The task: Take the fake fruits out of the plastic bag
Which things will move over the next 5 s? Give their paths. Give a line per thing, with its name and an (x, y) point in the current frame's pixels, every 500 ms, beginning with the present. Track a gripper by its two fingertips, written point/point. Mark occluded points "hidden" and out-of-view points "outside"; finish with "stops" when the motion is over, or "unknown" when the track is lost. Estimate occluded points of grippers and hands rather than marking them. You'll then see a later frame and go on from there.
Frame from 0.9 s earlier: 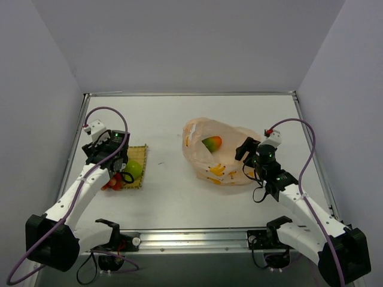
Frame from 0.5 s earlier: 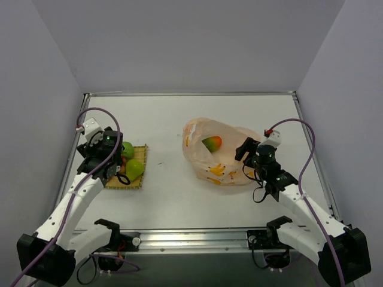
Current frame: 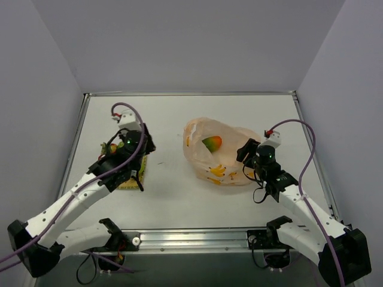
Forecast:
green and orange mango: (212, 143) hidden hidden hidden hidden hidden hidden hidden (215, 139) (202, 142) (160, 135)
translucent peach plastic bag: (220, 152) (220, 159) (224, 160) (223, 154) (223, 153) (221, 148) (221, 147) (218, 147) (215, 147) (209, 149) (207, 149)
robot's left gripper: (146, 138)/(153, 136) (218, 149)/(220, 150) (223, 147)/(228, 148) (212, 143)/(225, 148) (209, 139)/(223, 147) (205, 130)/(220, 139) (207, 127)/(217, 134) (208, 132)/(218, 138) (216, 131)/(227, 137) (217, 141)/(225, 147) (162, 122)/(172, 122)
robot's right gripper: (239, 151)/(248, 154) (236, 168)/(241, 170) (236, 168)/(239, 170) (235, 168)/(239, 169) (234, 167)/(238, 169) (234, 168)/(238, 169) (234, 168)/(237, 169) (232, 162)/(236, 163) (232, 149)/(237, 151) (237, 140)/(249, 145) (240, 150)/(248, 153)

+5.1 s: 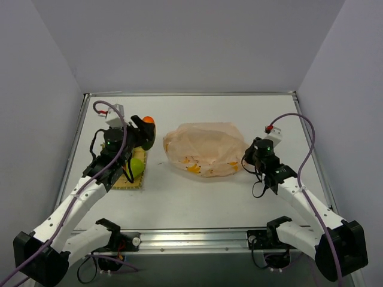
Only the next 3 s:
green and orange mango: (148, 133) hidden hidden hidden hidden hidden (138, 157)
translucent peach plastic bag: (206, 149) (212, 148) (214, 147) (214, 147) (214, 147) (214, 147) (221, 148)
green pear: (134, 169) (133, 172) (132, 176) stops
robot's left gripper: (145, 128)/(156, 124) (136, 145)/(146, 139) (134, 148)/(145, 143) (133, 151)/(145, 147) (133, 152)/(147, 147) (136, 147)/(155, 142) (155, 125)/(176, 124)
robot's right gripper: (246, 151)/(247, 151) (252, 151)/(252, 151) (250, 152)/(250, 152) (250, 152)/(250, 152) (250, 152)/(250, 152) (251, 151)/(251, 151) (258, 150)/(259, 150)

